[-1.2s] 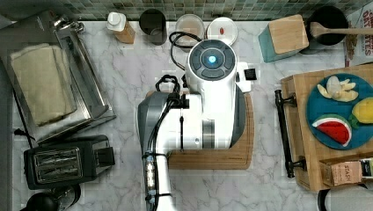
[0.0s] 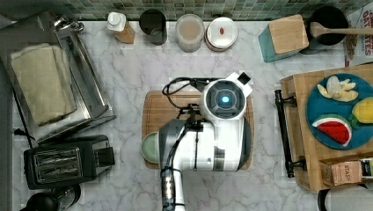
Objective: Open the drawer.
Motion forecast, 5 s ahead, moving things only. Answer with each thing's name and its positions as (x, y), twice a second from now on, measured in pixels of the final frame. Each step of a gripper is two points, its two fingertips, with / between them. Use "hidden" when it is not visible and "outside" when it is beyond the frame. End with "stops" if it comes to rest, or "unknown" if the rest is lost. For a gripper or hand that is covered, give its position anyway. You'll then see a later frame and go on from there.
wooden drawer with black handle: (331, 131) (331, 131) (331, 131) (331, 131) (331, 131) (331, 131) (331, 131) (331, 131) (330, 131) (325, 132) (298, 135)
gripper: (228, 110)/(200, 109) (255, 108)/(229, 112) (280, 115)/(253, 118) (286, 118)/(259, 122) (291, 122)/(264, 123) (288, 130)/(262, 130) (289, 122)/(263, 120) (287, 125)/(262, 125) (287, 125)/(263, 126) (284, 128)/(260, 130) (253, 130)/(230, 129)

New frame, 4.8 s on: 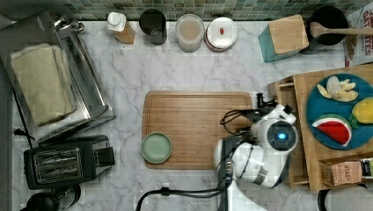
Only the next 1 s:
wooden drawer with black handle: (312, 133) (284, 136) (269, 138)
gripper: (268, 130)/(244, 130) (234, 131)/(211, 130) (224, 133)/(201, 131)

